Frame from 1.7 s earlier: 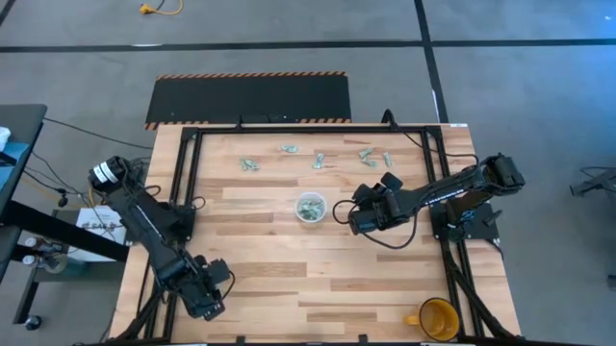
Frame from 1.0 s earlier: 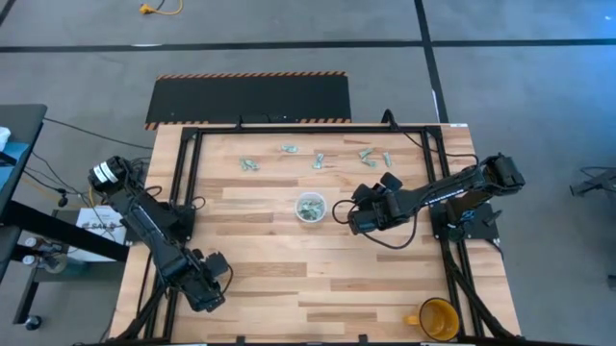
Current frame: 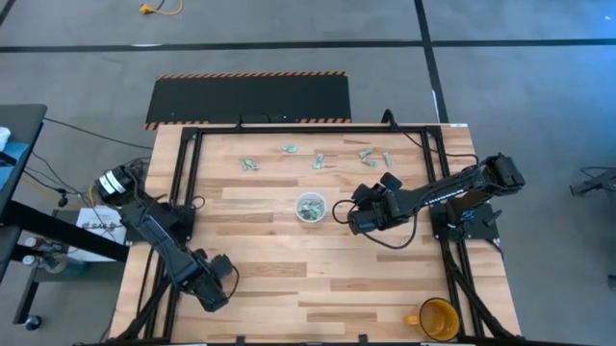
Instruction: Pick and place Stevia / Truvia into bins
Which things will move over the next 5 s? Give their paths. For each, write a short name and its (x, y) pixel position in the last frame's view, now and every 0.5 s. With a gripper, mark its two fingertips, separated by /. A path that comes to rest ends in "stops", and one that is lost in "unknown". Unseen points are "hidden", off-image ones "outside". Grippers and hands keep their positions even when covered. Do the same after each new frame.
robot's left gripper: (217, 283)/(218, 286) (243, 267)/(243, 268) (296, 213)/(296, 214) (313, 202)/(313, 202) (313, 200)/(314, 201) (313, 198)/(314, 204) (302, 197)/(305, 206) (274, 215)/(277, 225) (234, 264)/(238, 275) (214, 284)/(218, 295) (213, 290)/(217, 300)

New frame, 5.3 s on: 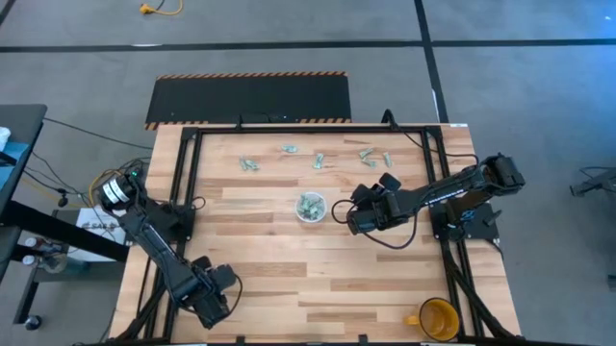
robot's left gripper: (216, 286)/(220, 298) (215, 286)/(220, 299) (212, 288)/(216, 300) (216, 290)/(216, 293) (251, 267)/(251, 267) (299, 207)/(299, 207) (312, 205)/(312, 205) (309, 202)/(309, 206) (284, 200)/(286, 208) (235, 226)/(239, 234) (212, 254)/(216, 262)

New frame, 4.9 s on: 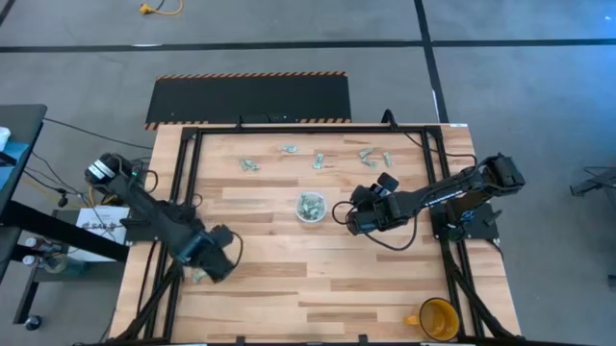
green sweetener packet: (200, 275) hidden hidden hidden hidden hidden hidden hidden hidden (317, 202) (316, 203)
robot's left gripper: (212, 249)/(216, 257) (209, 261)/(213, 268) (203, 269)/(208, 276) (201, 270)/(205, 277) (199, 270)/(204, 277) (200, 271)/(205, 277) (208, 272)/(208, 273) (259, 228)/(259, 228) (308, 199)/(308, 199) (316, 202)/(316, 202) (315, 203)/(316, 209)
robot's right gripper: (360, 196)/(365, 189) (349, 185)/(353, 178) (358, 157)/(364, 153) (360, 149)/(366, 146) (359, 150)/(365, 148) (366, 153)/(372, 151) stops

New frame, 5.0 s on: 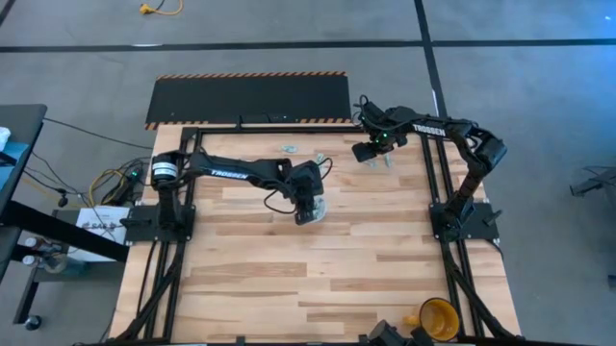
green sweetener packet: (369, 162) (369, 162) (369, 162) (369, 162) hidden hidden hidden (312, 200) stops
robot's left gripper: (315, 203)/(316, 209) (307, 194)/(308, 204) (290, 187)/(293, 198) (282, 176)/(285, 187) (268, 179)/(272, 191) (262, 183)/(266, 194) (259, 177)/(264, 188) (257, 175)/(262, 186) (258, 177)/(263, 187) (260, 183)/(264, 194) (260, 183)/(264, 194)
robot's right gripper: (369, 156)/(375, 153) (369, 157)/(376, 155) (368, 163)/(374, 160) (367, 164)/(372, 162) (368, 163)/(369, 163) (353, 169)/(353, 169) (320, 192)/(320, 192) (316, 199)/(316, 196) (320, 180)/(322, 173) (358, 139)/(365, 137) (364, 146)/(371, 145)

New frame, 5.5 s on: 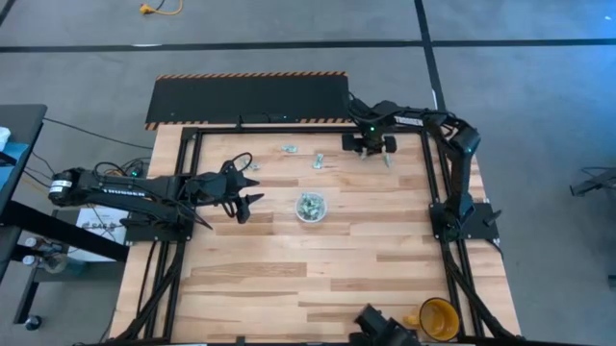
green sweetener packet: (365, 153) (365, 155) (365, 156) hidden (312, 200) (309, 203) (309, 205) hidden hidden (312, 205) (312, 205)
robot's right gripper: (359, 156)/(366, 156) (360, 158)/(366, 157) (362, 157)/(362, 157) (345, 168)/(345, 168) (320, 200)/(321, 199) (316, 205)/(316, 204) (315, 211)/(316, 205) (310, 204)/(312, 197) (312, 210)/(313, 204) (336, 175)/(339, 169) (370, 158)/(374, 154)

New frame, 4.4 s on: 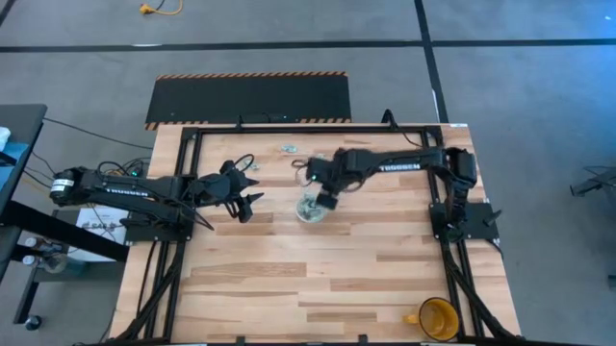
robot's right gripper: (328, 184)/(330, 178) (365, 158)/(370, 153) (380, 160)/(385, 157) (384, 160)/(390, 159) (385, 162)/(391, 161) (389, 168)/(395, 167) (385, 169)/(391, 168) (387, 169)/(393, 168) (386, 161)/(392, 161) stops

